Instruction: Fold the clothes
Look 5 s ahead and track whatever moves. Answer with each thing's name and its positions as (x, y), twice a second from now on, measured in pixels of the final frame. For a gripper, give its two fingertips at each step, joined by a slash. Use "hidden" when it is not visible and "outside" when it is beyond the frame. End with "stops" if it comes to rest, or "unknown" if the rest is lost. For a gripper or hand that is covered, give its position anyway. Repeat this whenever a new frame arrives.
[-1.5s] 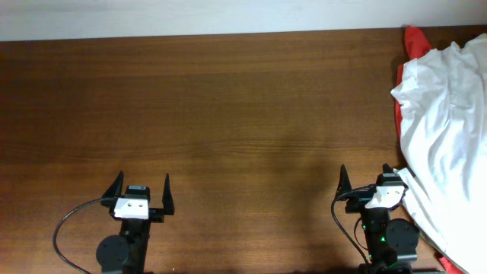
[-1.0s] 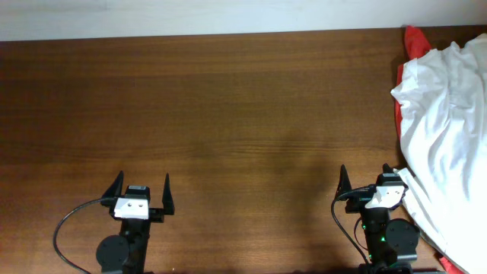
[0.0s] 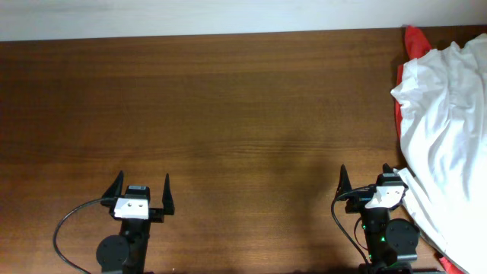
white T-shirt with green robot print: (450, 139) (450, 139) (450, 139) (450, 139) (450, 139) (450, 139) (450, 139) (450, 139) (439, 131) (384, 138) (346, 145)
robot's left gripper: (123, 172)/(166, 175) (123, 172)/(166, 175) (123, 172)/(166, 175) (122, 174)/(164, 175) (138, 159)/(176, 160) (143, 153)/(179, 155) (144, 153)/(178, 155) (144, 153)/(178, 155) (144, 153)/(178, 155) (143, 153)/(180, 155) (191, 159)/(221, 163)
robot's right gripper: (344, 166)/(384, 165) (344, 166)/(384, 165) (344, 166)/(384, 165) (343, 165)/(382, 165) (342, 150)/(381, 152) (377, 163)/(416, 174) (391, 184)/(402, 188) (387, 181)/(404, 187) (408, 133)/(408, 133) (232, 143)/(232, 143) (340, 117)/(381, 120)

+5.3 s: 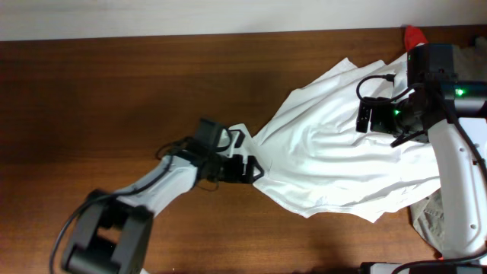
white T-shirt with green robot print: (346, 145) (341, 140) (283, 130) (224, 119) (224, 119) (196, 136) (185, 143) (187, 140) (200, 129) (216, 118) (223, 86)
robot's left gripper: (237, 173)/(265, 174) (215, 156)/(215, 156) (115, 130)/(145, 114) (227, 194)/(256, 176) (243, 189)/(250, 184) (138, 200)/(138, 200) (123, 209)/(123, 209) (124, 210)/(124, 210) (85, 136)/(85, 136) (51, 112)/(51, 112) outside
robot's right gripper: (358, 122)/(399, 129) (360, 125)/(402, 132) (361, 126)/(404, 133) (361, 128)/(404, 135) (361, 130)/(404, 137) (358, 134)/(398, 140) (317, 157)/(336, 164) (317, 156)/(318, 156) (358, 92)/(359, 92) (401, 77)/(401, 77) outside

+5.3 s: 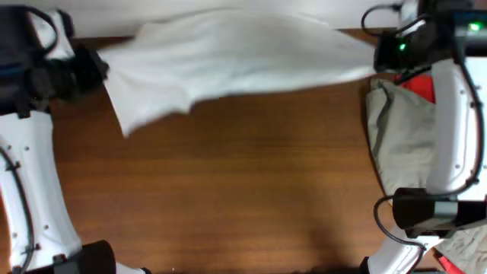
white T-shirt with green robot print: (228, 61) (240, 137) (236, 132) (231, 128) (228, 125) (228, 125) (228, 125) (231, 124) (232, 123) (230, 138) (227, 161)
robot's left gripper: (113, 75)/(113, 75) (154, 209)/(154, 209) (140, 156)/(140, 156) (140, 167)/(164, 148) (144, 194)/(170, 176) (152, 197)/(174, 186) (166, 194)/(166, 194) (138, 124)/(151, 116) (138, 181)/(159, 169) (134, 218)/(134, 218) (111, 151)/(138, 138)
robot's right gripper: (378, 70)/(381, 71) (365, 178)/(365, 178) (359, 125)/(361, 126) (343, 130)/(372, 136) (340, 151)/(363, 156) (340, 152)/(364, 157) (340, 152)/(364, 158) (340, 153)/(364, 159) (340, 154)/(364, 160) (343, 189)/(367, 195) (349, 151)/(387, 161)

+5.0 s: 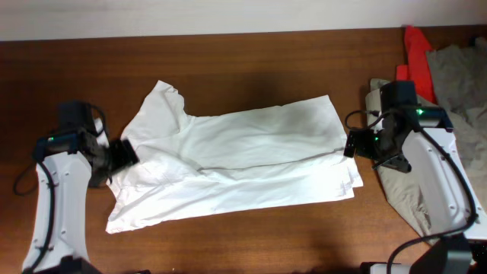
white T-shirt with green robot print: (227, 161) (227, 161) (227, 161) (228, 163) (234, 164) (240, 165) (246, 168) (250, 181) (250, 182) (253, 183) (256, 187)
robot's left gripper: (110, 167)/(136, 153) (132, 97)/(157, 93) (149, 107)/(149, 107) (158, 125)/(158, 125) (159, 129)/(159, 129) (159, 130)/(159, 130) (156, 130)/(156, 130) (149, 169)/(149, 169) (148, 166)/(148, 166) (146, 166)/(146, 166) (146, 173)/(146, 173)
robot's right gripper: (350, 151)/(387, 161) (347, 151)/(385, 161) (347, 151)/(385, 160) (323, 109)/(353, 111) (310, 102)/(335, 100) (319, 98)/(322, 99) (350, 111)/(352, 111) (356, 143)/(377, 143) (337, 154)/(357, 156) (360, 144)/(360, 144) (366, 166)/(366, 166)

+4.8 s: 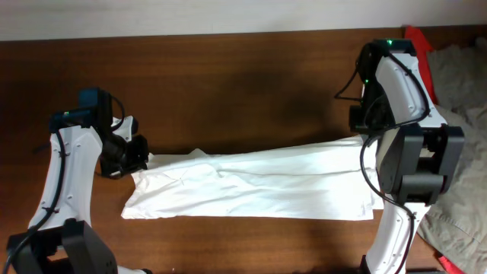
white T-shirt with green robot print: (257, 183) (257, 188) (259, 189) (260, 190) (229, 186) (222, 186) (220, 187) (231, 177) (227, 178) (219, 180) (219, 180)
robot's left gripper: (146, 169)/(146, 169) (149, 187)/(149, 187) (137, 196)/(163, 186) (178, 175)/(181, 174) (133, 176)/(137, 174) (114, 159)/(126, 150) (117, 165)/(130, 156) (121, 172)/(133, 162) (123, 177)/(136, 167) stops
robot's right gripper: (367, 147)/(367, 147) (373, 179)/(373, 179) (362, 186)/(389, 190) (366, 162)/(386, 166) (363, 161)/(383, 165) (335, 178)/(362, 184) (318, 191)/(330, 193) (344, 155)/(345, 155) (268, 162)/(271, 162) (249, 172)/(265, 167) (250, 170)/(269, 163)

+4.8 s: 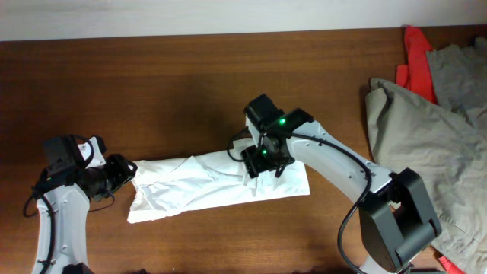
white T-shirt with green robot print: (219, 180) (219, 180) (219, 180) (223, 181) (228, 182) (215, 182) (195, 183) (182, 177) (203, 182) (209, 186) (215, 186)
robot's left gripper: (123, 177)/(136, 167) (123, 178)/(137, 167) (120, 182)/(142, 165) (145, 169)/(163, 161) (141, 190)/(172, 180) (145, 203)/(169, 190) (126, 187)/(126, 187) (160, 145)/(160, 145) (214, 166)/(214, 166) (216, 160)/(217, 160) (211, 165)/(236, 168)
robot's right gripper: (250, 170)/(273, 162) (238, 189)/(257, 183) (251, 158)/(278, 149) (271, 151)/(301, 144) (272, 152)/(303, 144) (272, 152)/(303, 144) (304, 141)/(339, 138) (313, 140)/(348, 138) stops

